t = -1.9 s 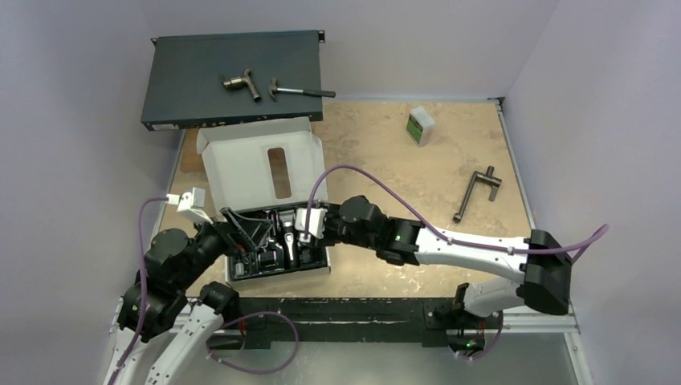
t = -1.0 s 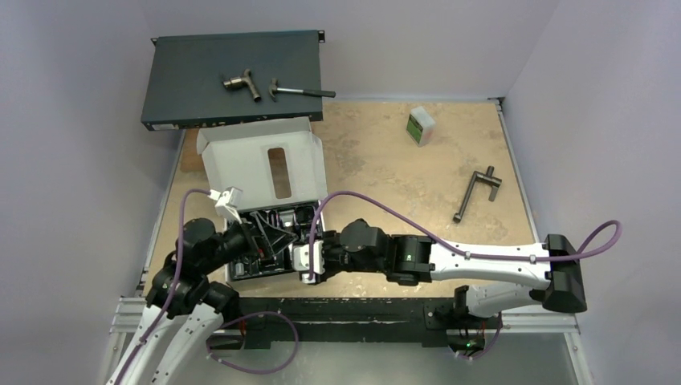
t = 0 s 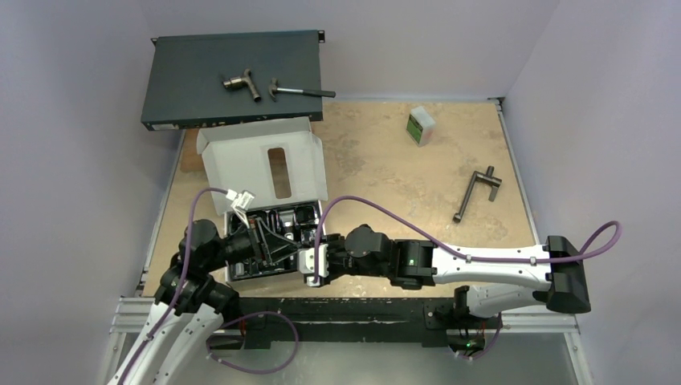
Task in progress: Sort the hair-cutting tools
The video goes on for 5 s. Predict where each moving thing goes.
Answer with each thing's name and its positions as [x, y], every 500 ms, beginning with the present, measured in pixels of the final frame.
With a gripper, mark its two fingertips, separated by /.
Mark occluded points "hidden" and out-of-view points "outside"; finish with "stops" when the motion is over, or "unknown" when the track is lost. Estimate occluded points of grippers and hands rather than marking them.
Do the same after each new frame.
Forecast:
robot's left gripper: [298, 243]/[301, 245] [299, 246]/[304, 249] [301, 249]/[302, 249] [298, 243]/[298, 243] [298, 242]/[298, 242] [299, 243]/[299, 243] [299, 244]/[300, 244] [298, 242]/[300, 243] [286, 234]/[299, 236] [224, 225]/[243, 216] [221, 236]/[242, 226]
robot's right gripper: [305, 263]/[305, 244] [304, 262]/[304, 243] [303, 263]/[304, 243] [300, 266]/[306, 230] [298, 262]/[304, 230] [299, 264]/[302, 234] [299, 260]/[301, 238] [300, 259]/[301, 239] [303, 260]/[305, 241] [309, 240]/[312, 222] [302, 241]/[302, 225]

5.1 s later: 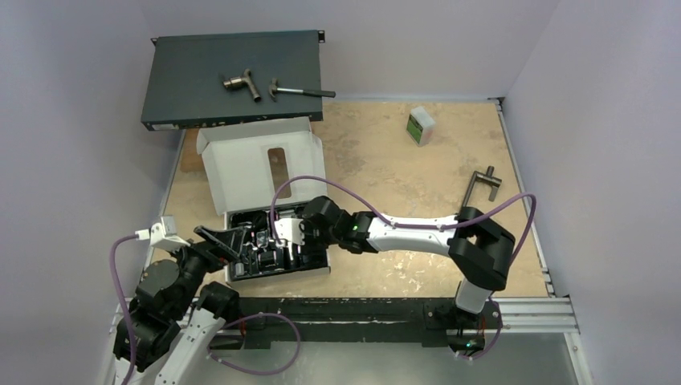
robot's right gripper: [304, 244]/[303, 228] [305, 240]/[304, 224] [305, 238]/[305, 222] [306, 240]/[305, 219] [300, 235]/[304, 212] [287, 210]/[304, 198] [299, 222]/[316, 210] [300, 227]/[312, 217] [299, 234]/[309, 224] [291, 230]/[307, 217] [298, 229]/[309, 220]

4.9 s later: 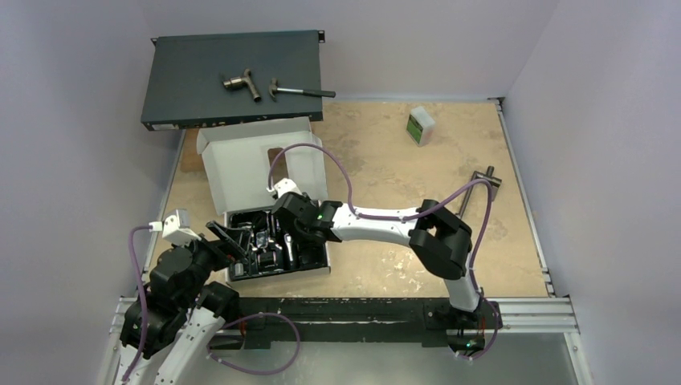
robot's left gripper: [225, 239]/[249, 229] [225, 239]/[249, 229] [225, 239]/[249, 228] [225, 239]/[249, 228] [225, 241]/[248, 229] [225, 241]/[248, 229] [227, 241]/[250, 230] [257, 242]/[278, 232] [293, 232]/[304, 228] [302, 229]/[307, 228] [308, 236]/[310, 236]
robot's right gripper: [297, 230]/[310, 220] [305, 227]/[307, 225] [298, 230]/[311, 218] [291, 239]/[313, 225] [292, 243]/[314, 233] [298, 239]/[313, 231] [307, 238]/[318, 225] [310, 244]/[314, 225] [312, 251]/[314, 231] stops

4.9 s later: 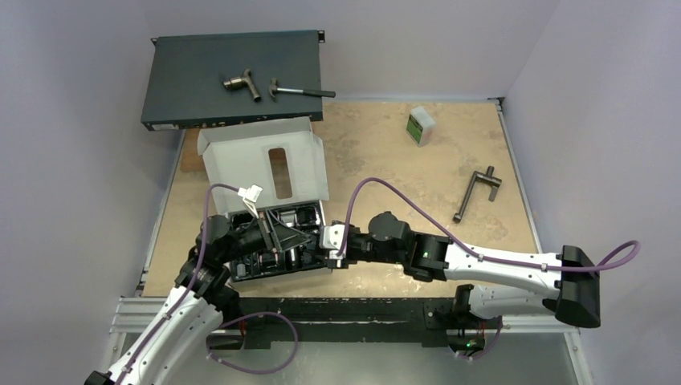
robot's left gripper: [308, 236]/[310, 236] [309, 238]/[310, 238] [309, 242]/[309, 242] [306, 236]/[306, 236] [293, 224]/[293, 224] [291, 228]/[291, 227] [298, 233]/[298, 232] [299, 234]/[300, 234] [300, 234]/[300, 234] [306, 232]/[307, 231] [298, 232]/[310, 224]
robot's right gripper: [316, 252]/[318, 234] [317, 253]/[318, 234] [317, 253]/[318, 234] [314, 260]/[320, 221] [329, 224]/[351, 203] [338, 219]/[361, 213] [337, 234]/[353, 230] [325, 235]/[338, 232] [324, 234]/[329, 233] [331, 230]/[332, 230] [332, 230]/[334, 230]

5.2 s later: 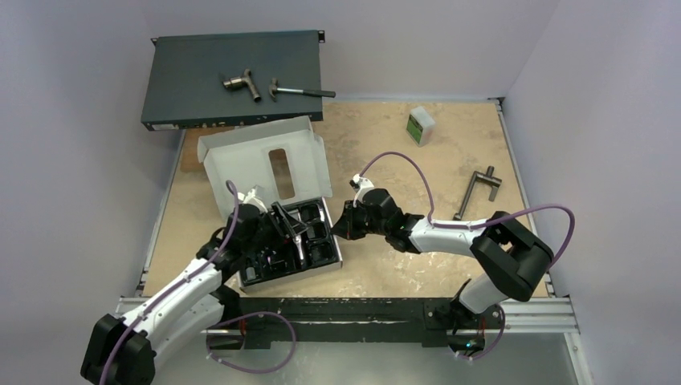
robot's left gripper: [293, 233]/[306, 226] [306, 228]/[306, 228] [309, 228]/[309, 228] [314, 227]/[315, 227] [315, 226]/[316, 226] [315, 228]/[315, 228] [321, 225]/[321, 225] [320, 225]/[321, 225] [326, 221]/[327, 221] [317, 228]/[319, 227] [306, 240]/[313, 238]
robot's right gripper: [332, 230]/[334, 230] [332, 230]/[334, 230] [332, 230]/[334, 230] [332, 230]/[334, 229] [333, 229]/[335, 228] [333, 229]/[335, 228] [336, 224]/[338, 224] [337, 224]/[338, 223] [340, 219]/[342, 219] [335, 227]/[336, 227] [332, 232]/[336, 231]

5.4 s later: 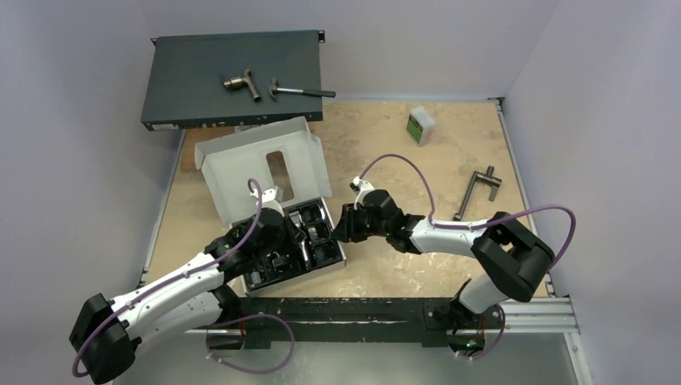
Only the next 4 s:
open white hair clipper kit box: [272, 202] [275, 200] [276, 199] [279, 197] [283, 196] stops
robot's left gripper: [303, 234]/[304, 234] [310, 236]/[311, 236] [310, 230]/[310, 229] [313, 234]/[314, 234] [317, 229]/[318, 228] [295, 218]/[301, 218] [218, 195]/[239, 180] [213, 191]/[228, 177] [236, 180]/[236, 179]
robot's right gripper: [331, 235]/[337, 233] [331, 235]/[337, 233] [333, 234]/[339, 233] [334, 234]/[339, 233] [337, 231]/[343, 230] [329, 229]/[345, 224] [332, 164]/[351, 162] [330, 158]/[340, 156] [335, 158]/[337, 158]

